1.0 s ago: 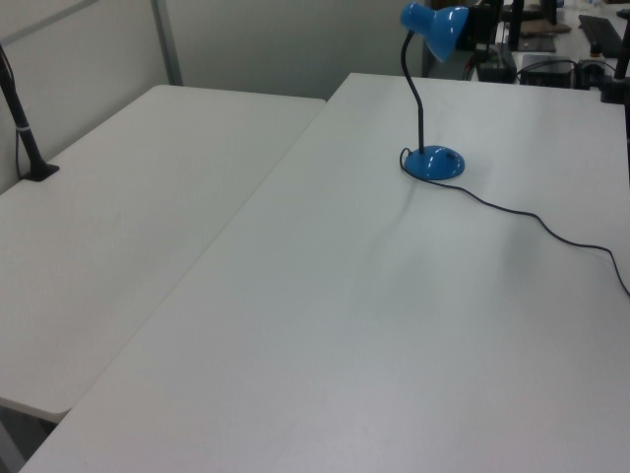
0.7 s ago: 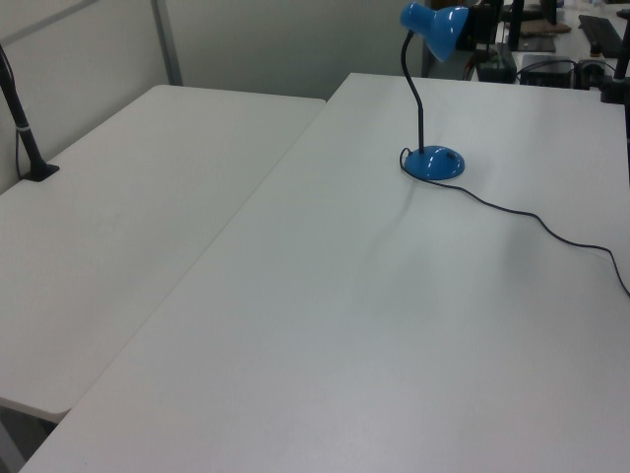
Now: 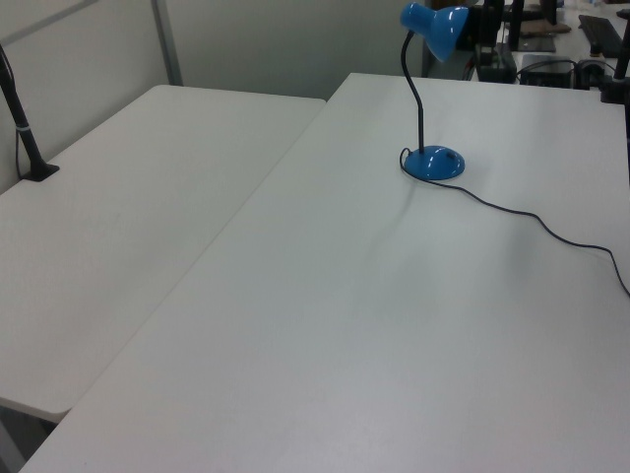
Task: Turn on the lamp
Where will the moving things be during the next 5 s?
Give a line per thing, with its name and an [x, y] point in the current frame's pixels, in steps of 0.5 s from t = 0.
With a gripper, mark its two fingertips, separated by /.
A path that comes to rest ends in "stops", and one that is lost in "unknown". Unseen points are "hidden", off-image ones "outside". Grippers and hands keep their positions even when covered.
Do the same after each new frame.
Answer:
gripper: [490, 47]/[485, 65] [519, 72]/[525, 83] [500, 116]/[500, 116] [479, 142]/[479, 143] [459, 148]/[459, 148] [449, 146]/[449, 147] [444, 148]/[444, 148] [445, 150]/[445, 150] stops

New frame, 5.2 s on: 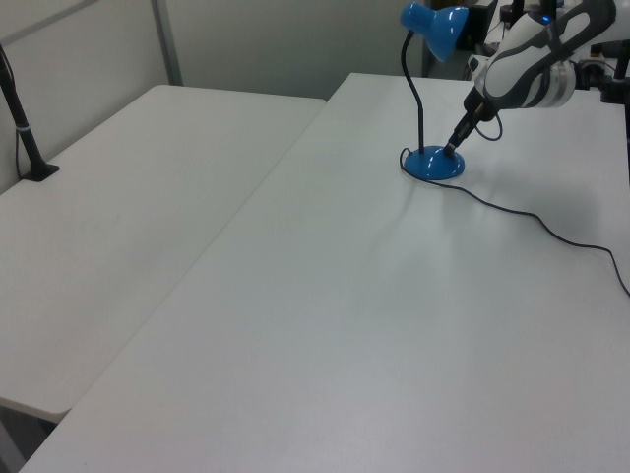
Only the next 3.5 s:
gripper: [448, 152]/[447, 152] [447, 152]/[447, 152] [447, 153]/[447, 153] [451, 145]/[451, 145] [481, 145]/[481, 145] [529, 94]/[529, 95] [504, 48]/[500, 55] [488, 42]/[483, 56]

